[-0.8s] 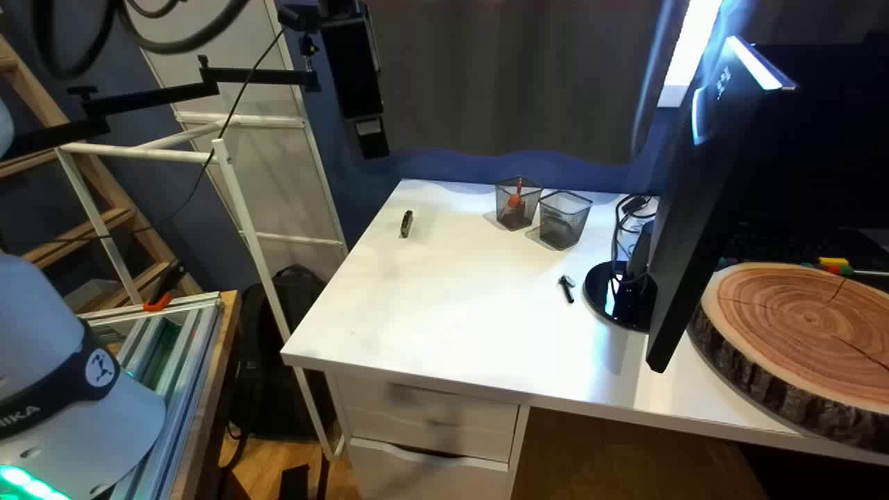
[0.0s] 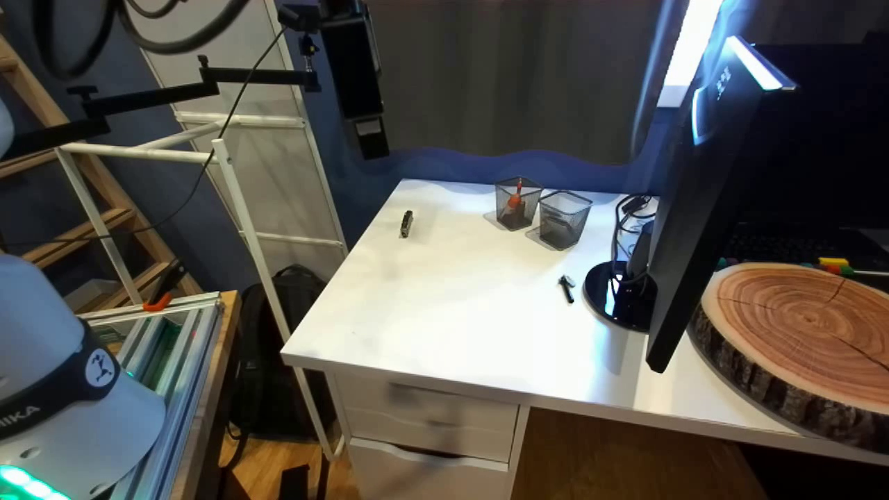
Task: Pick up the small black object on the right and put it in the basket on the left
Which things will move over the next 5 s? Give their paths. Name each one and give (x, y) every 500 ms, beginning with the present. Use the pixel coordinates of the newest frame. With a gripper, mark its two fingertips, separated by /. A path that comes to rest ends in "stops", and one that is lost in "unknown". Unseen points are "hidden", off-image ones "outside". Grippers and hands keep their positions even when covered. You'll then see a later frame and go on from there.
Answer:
gripper: (379, 157)/(375, 114) (477, 180)/(449, 144) (516, 223)/(473, 196) (526, 233)/(482, 207) (589, 266)/(531, 254) (603, 242)/(551, 239) (593, 247)/(543, 243) (580, 275)/(535, 268) (580, 288)/(541, 280) (579, 298)/(552, 293) (576, 294)/(570, 292)

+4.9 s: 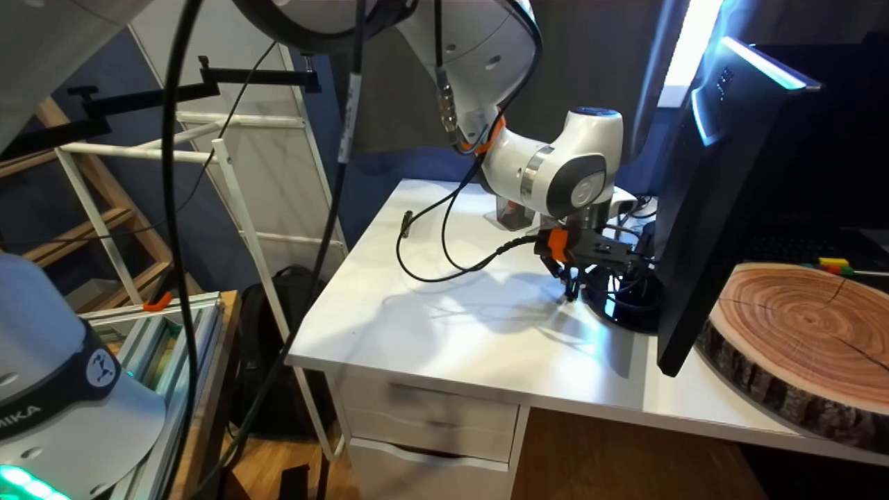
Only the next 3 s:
small black object: (569, 290) (559, 246) (551, 198) (542, 153) (532, 156) (523, 158) (517, 158)
gripper: (577, 295)/(570, 294) (565, 250)/(559, 250) (554, 172)/(548, 173) (555, 155)/(549, 157) (540, 158)/(536, 160) (529, 163)/(525, 165) (535, 162)/(517, 167)

